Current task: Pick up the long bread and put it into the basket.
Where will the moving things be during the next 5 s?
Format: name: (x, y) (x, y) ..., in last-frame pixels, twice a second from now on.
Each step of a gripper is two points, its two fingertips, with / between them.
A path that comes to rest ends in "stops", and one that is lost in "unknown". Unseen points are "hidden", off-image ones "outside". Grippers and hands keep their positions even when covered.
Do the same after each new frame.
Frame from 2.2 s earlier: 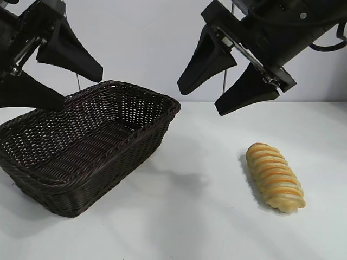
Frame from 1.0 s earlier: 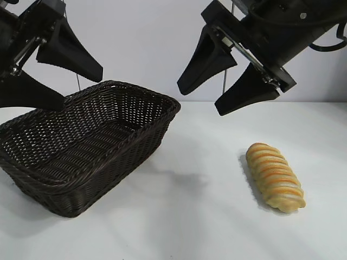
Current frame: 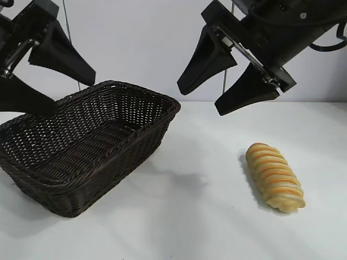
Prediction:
dark wicker basket: (87, 146) (87, 146) (87, 146) (87, 146) (87, 146) (87, 146) (87, 146) (87, 146) (87, 146) (87, 146) (95, 149)
left gripper: (93, 81)/(55, 112) (41, 90)/(0, 119) (15, 86)/(0, 114) (1, 84)/(0, 111) outside (14, 123)/(0, 141) (36, 148)/(0, 174) (44, 163)/(0, 193) (42, 162)/(2, 196) (23, 169)/(15, 186) (27, 167)/(20, 181)

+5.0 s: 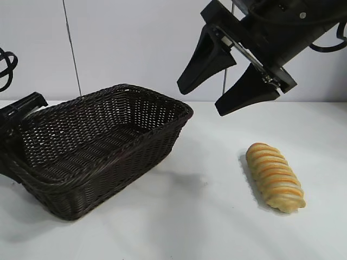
dark wicker basket: (95, 149) (102, 146) (109, 142) (115, 138) (118, 148) (121, 155) stops
left gripper: (27, 167)/(20, 181) (32, 157)/(22, 169) (36, 147)/(25, 157) (41, 137)/(28, 144) (52, 144)/(38, 150) (59, 150)/(46, 155) (67, 147)/(37, 152) (67, 119)/(23, 129) (59, 74)/(17, 90) (72, 78)/(31, 101) (78, 87)/(38, 112)

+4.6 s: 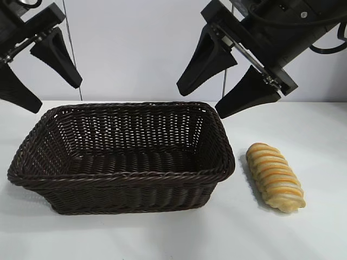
long ridged bread: (275, 177) (275, 177) (275, 177) (275, 177) (275, 177) (275, 177) (275, 177) (280, 145) (279, 101) (223, 91) (170, 108)
right gripper: (181, 93)/(219, 115) (181, 93)/(220, 115) (192, 95)/(231, 116) (240, 109)/(282, 119) (247, 136)/(289, 142) (254, 163)/(295, 166) (264, 175)/(292, 171) (272, 144)/(293, 138) (270, 100)/(291, 95) (215, 92)/(237, 86) (163, 107)/(185, 102)

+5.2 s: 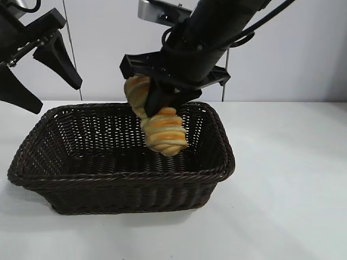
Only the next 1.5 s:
long ridged bread: (156, 116) (152, 134) (135, 151) (124, 159)
right gripper: (149, 115)/(170, 109) (144, 132)/(165, 126) (140, 139)/(170, 132) (162, 114)/(198, 115)

